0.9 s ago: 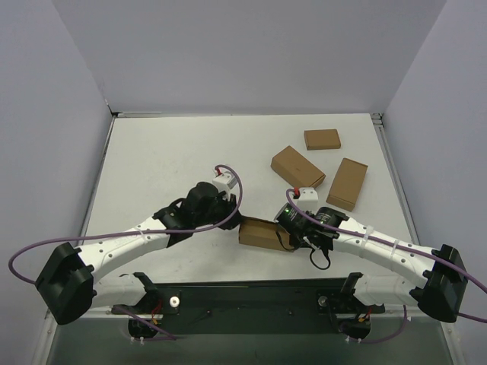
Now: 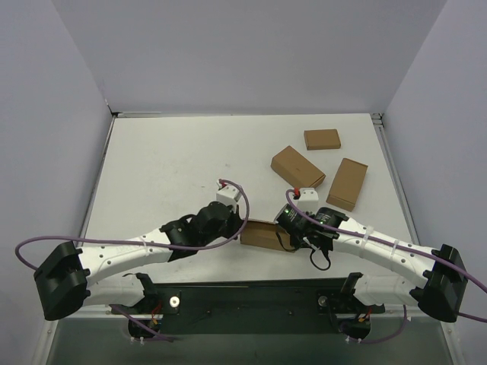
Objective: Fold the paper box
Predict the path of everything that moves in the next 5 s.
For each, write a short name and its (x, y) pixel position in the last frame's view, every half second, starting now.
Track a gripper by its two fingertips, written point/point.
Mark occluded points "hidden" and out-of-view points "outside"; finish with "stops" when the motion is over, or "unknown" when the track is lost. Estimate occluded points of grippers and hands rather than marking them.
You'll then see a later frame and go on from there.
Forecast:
robot's left gripper: (242, 223)/(242, 223) (233, 230)/(247, 237) (231, 206)/(246, 211) (235, 218)/(247, 220) (237, 220)/(245, 222) (235, 221)/(244, 223) (235, 221)/(243, 223) (232, 221)/(244, 224) (227, 223)/(239, 225) (231, 232)/(237, 233) (234, 233)/(237, 234)
robot's right gripper: (297, 240)/(300, 240) (297, 240)/(300, 240) (297, 240)/(300, 240) (297, 240)/(300, 240) (286, 245)/(310, 243) (281, 234)/(300, 239) (283, 228)/(300, 235) (288, 234)/(295, 237) (288, 234)/(295, 237) (290, 235)/(297, 238) (294, 239)/(302, 241)

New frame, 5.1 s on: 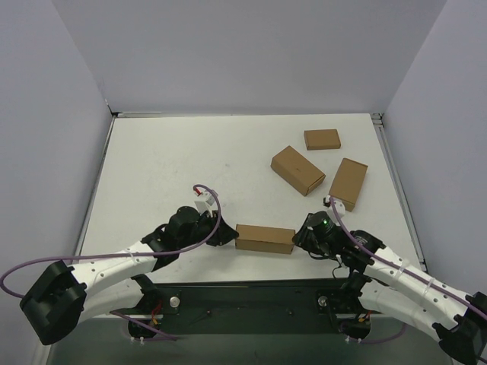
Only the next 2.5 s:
brown cardboard box: (265, 240) (261, 244) (257, 248) (253, 251) stops
robot's left gripper: (234, 233)/(237, 234) (234, 233)/(236, 234) (225, 241)/(228, 242) (206, 245)/(221, 247) (178, 200)/(196, 198) (165, 194)/(185, 193)
robot's right gripper: (295, 239)/(301, 241) (293, 239)/(298, 241) (287, 251)/(292, 253) (283, 258)/(305, 261) (298, 216)/(322, 223) (312, 206)/(337, 213)

